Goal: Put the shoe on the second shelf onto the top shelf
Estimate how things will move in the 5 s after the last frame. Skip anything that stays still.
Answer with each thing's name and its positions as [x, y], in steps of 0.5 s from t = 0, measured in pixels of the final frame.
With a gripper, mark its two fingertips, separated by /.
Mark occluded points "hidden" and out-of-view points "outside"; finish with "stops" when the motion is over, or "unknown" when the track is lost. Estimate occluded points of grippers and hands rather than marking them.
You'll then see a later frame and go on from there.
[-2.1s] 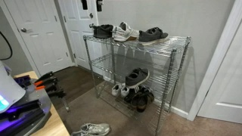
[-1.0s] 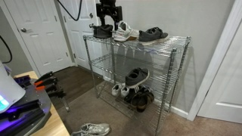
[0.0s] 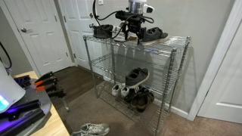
gripper: [138, 44]/[127, 40] [138, 45]/[127, 40] [134, 58]/[122, 53] [130, 65]/[118, 61] [135, 63]/[123, 59] [141, 74]/[129, 69] [142, 76]/[130, 72] [142, 75]/[131, 70] [146, 73]/[135, 69] [148, 79]/[137, 74] [147, 81]/[137, 76]

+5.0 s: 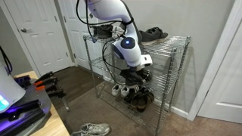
dark gray sneaker with white sole: [137, 78] [137, 78] [137, 79] [137, 81] [136, 81] [138, 74] [135, 77] [133, 71] [136, 57] [141, 40] [148, 32]
gripper: [147, 81]/[137, 76] [145, 82]/[138, 79] [144, 81]/[142, 80] [143, 81]/[142, 81] [139, 83]/[138, 82] [143, 71]/[142, 71] [140, 73]/[139, 73] [140, 67]/[138, 67] [141, 54]/[139, 55] [147, 32]/[146, 33] [153, 19]/[151, 20]

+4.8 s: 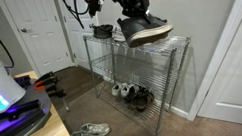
dark gray sneaker with white sole: [145, 31] [152, 34] [160, 37] [161, 39] [162, 40] [162, 42] [159, 42] [153, 41] [151, 40] stops
dark gray sneaker with white sole: [153, 36] [153, 36] [153, 36] [153, 36] [153, 36] [153, 36] [151, 36] [148, 36] [146, 35] stops
gripper: [151, 22]/[150, 22] [157, 16]/[155, 16] [165, 33]/[164, 33] [176, 45]/[174, 44] [174, 43]/[173, 43] [168, 41]/[167, 41] [163, 41]/[162, 41] [156, 40]/[153, 39] [156, 39]/[147, 38] [157, 33]/[144, 32] [143, 29]/[130, 28]

